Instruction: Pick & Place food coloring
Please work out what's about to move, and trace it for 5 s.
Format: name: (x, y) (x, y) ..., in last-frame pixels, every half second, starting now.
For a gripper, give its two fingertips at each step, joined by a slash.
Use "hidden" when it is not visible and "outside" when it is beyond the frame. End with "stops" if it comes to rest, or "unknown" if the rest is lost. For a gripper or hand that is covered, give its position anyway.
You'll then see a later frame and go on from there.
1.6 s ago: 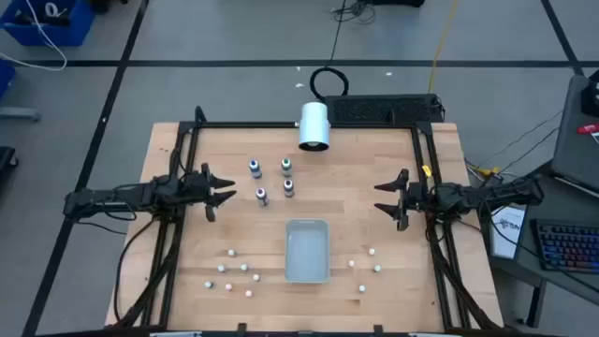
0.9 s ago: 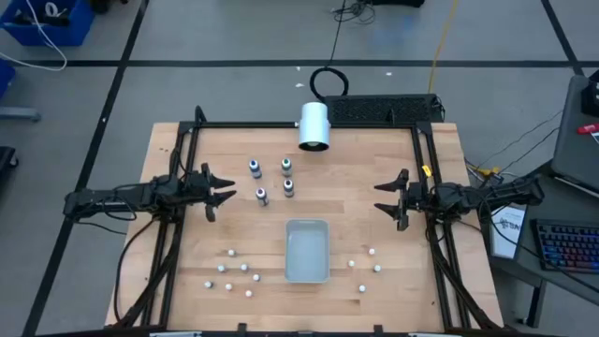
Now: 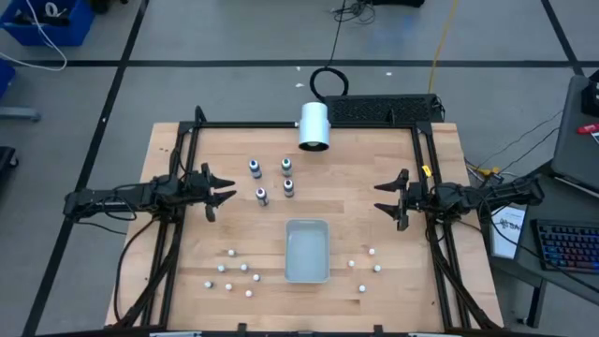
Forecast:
robot's right gripper: (375, 203)/(375, 187) (375, 203)/(376, 187) (378, 198)/(378, 184) (377, 193)/(378, 181) (383, 205)/(379, 193) (371, 233)/(379, 220) (369, 248)/(379, 236) (366, 255)/(376, 244) stops

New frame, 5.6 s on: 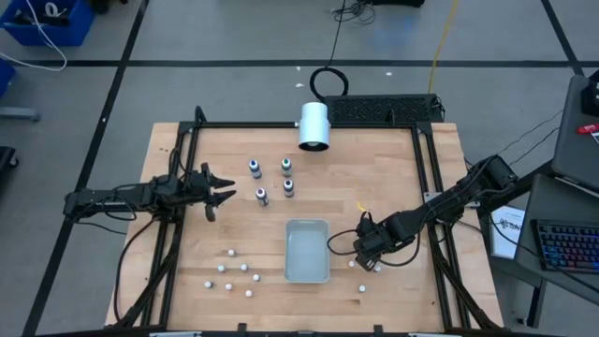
robot's right gripper: (368, 253)/(372, 248) (352, 236)/(353, 234) (314, 219)/(315, 215) (303, 240)/(303, 237) (291, 245)/(291, 243) (294, 239)/(293, 237) (294, 243)/(294, 234) (299, 241)/(299, 228) (345, 257)/(350, 243) (356, 265)/(361, 252) (352, 267)/(355, 254)

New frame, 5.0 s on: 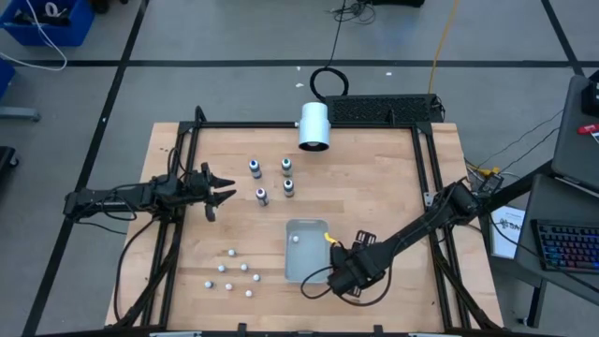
robot's right gripper: (352, 267)/(355, 254) (350, 267)/(354, 255) (350, 267)/(354, 255) (350, 265)/(353, 257) (350, 265)/(352, 258) (351, 265)/(354, 257) (350, 266)/(352, 258) (350, 263)/(351, 260) (335, 242)/(336, 239) (310, 228)/(310, 224) (306, 234)/(306, 231)

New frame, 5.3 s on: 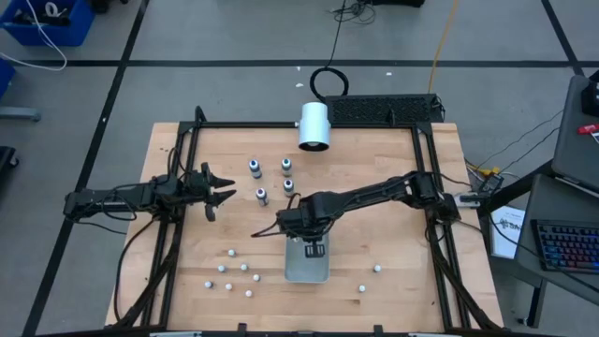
robot's right gripper: (308, 234)/(308, 231) (305, 237)/(304, 234) (308, 237)/(307, 234) (306, 242)/(306, 230) (315, 245)/(316, 232) (363, 260)/(369, 249) (373, 272)/(380, 262) stops

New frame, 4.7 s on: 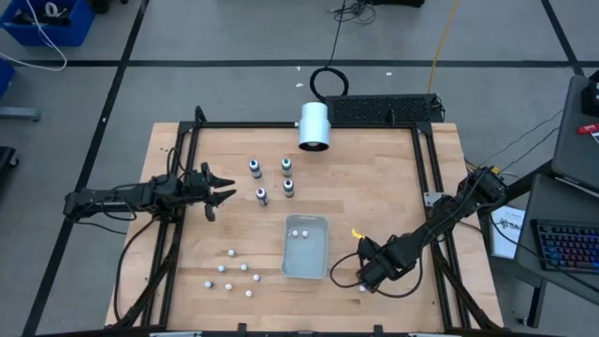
robot's right gripper: (373, 271)/(379, 264) (374, 272)/(380, 264) (374, 271)/(380, 264) (375, 270)/(378, 265) (359, 263)/(360, 260) (320, 226)/(321, 223) (305, 236)/(305, 233) (304, 244)/(304, 241) (304, 250)/(304, 247) (305, 253)/(305, 244) (308, 252)/(308, 243)

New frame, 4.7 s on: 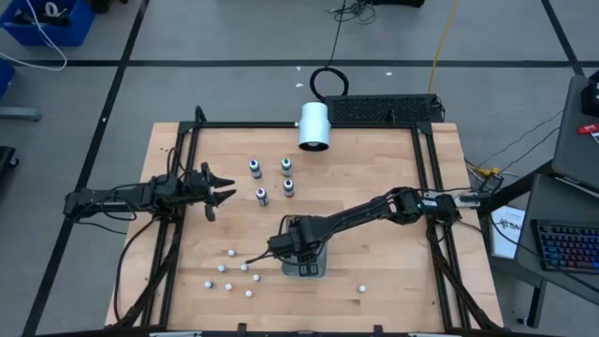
robot's right gripper: (305, 253)/(305, 244) (321, 254)/(322, 244) (353, 282)/(358, 272) (360, 290)/(365, 281) (360, 291)/(365, 282) (362, 290)/(367, 282) (363, 289)/(369, 281) (364, 289)/(369, 281) (365, 290)/(370, 282) (365, 290)/(369, 283) (357, 282)/(358, 279)

